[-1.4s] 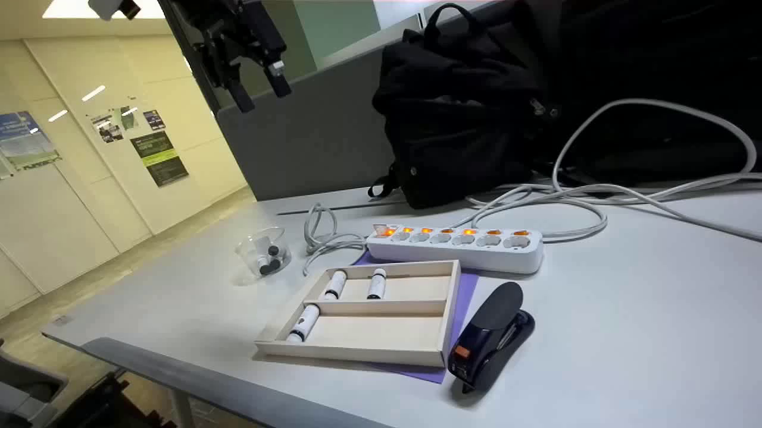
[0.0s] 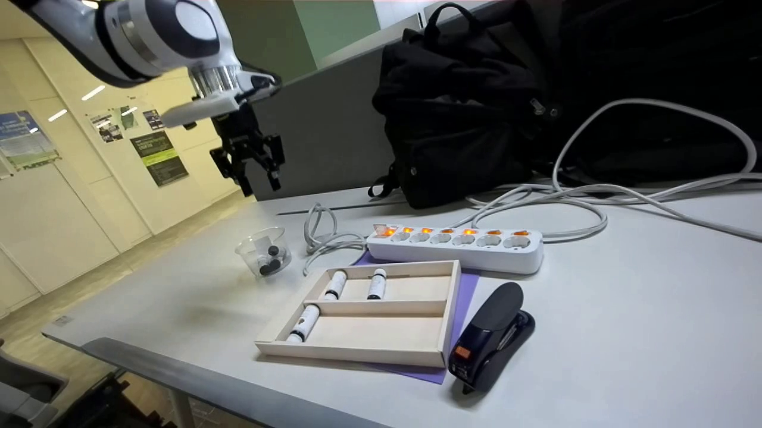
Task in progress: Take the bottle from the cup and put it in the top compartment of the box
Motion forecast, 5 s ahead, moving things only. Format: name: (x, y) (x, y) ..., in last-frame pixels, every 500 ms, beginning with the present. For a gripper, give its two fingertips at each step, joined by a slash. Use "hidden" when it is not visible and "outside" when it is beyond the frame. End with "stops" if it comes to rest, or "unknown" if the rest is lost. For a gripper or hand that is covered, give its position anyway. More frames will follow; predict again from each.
small white bottle with black cap: (263, 260) (263, 260) (263, 260) (265, 259) (265, 259) (265, 259) (267, 258) (266, 259) (265, 261) (266, 261) (261, 237)
black two-finger gripper: (249, 195)/(277, 189) (258, 226)/(266, 224) (267, 242)/(271, 241) (259, 251)/(281, 246) (258, 253)/(283, 247) (260, 253)/(283, 247) (259, 254)/(285, 247) (255, 258)/(284, 248) (253, 259)/(281, 249) (261, 257)/(280, 250) (257, 235)/(271, 231)

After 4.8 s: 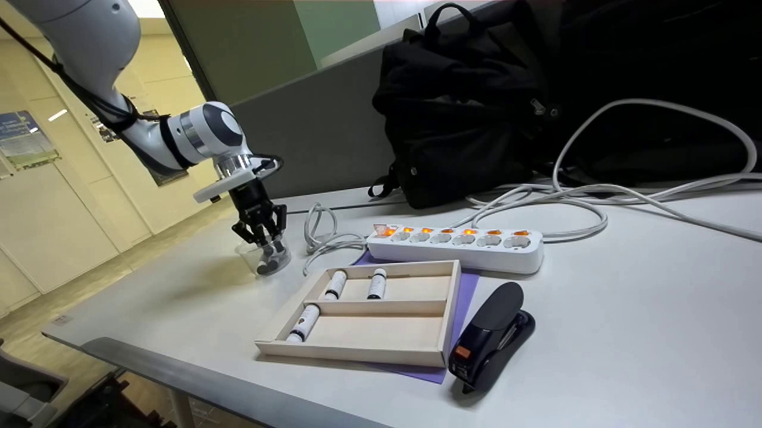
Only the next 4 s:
small white bottle with black cap: (267, 260) (253, 201) (273, 156) (323, 165) (365, 186) (388, 215) (391, 260) (394, 283) (399, 277)
black two-finger gripper: (265, 256)/(280, 251) (245, 204)/(259, 202) (263, 158)/(276, 156) (312, 170)/(327, 167) (356, 192)/(372, 188) (379, 221)/(396, 216) (382, 266)/(400, 262) (385, 290)/(404, 285) (391, 284)/(410, 279)

